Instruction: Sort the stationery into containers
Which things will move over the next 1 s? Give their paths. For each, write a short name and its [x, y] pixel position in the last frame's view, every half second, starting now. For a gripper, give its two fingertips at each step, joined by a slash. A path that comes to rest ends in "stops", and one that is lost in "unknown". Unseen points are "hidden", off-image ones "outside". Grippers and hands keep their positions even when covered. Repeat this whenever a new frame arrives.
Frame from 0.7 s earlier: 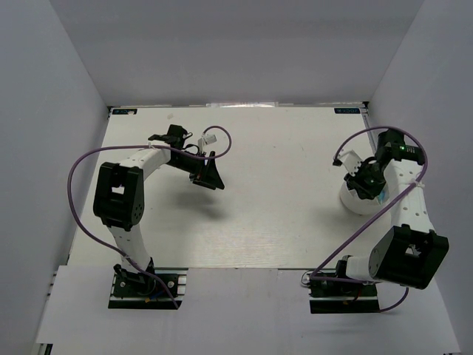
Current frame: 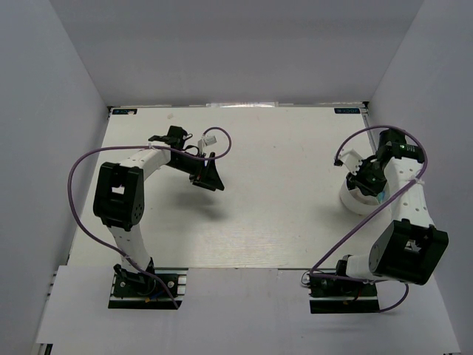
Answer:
robot's left gripper: [216, 189]/[224, 188] [215, 189]/[224, 188] [190, 165]/[208, 165]
robot's right gripper: [365, 193]/[367, 189] [362, 192]/[369, 180] [325, 119]/[342, 105]

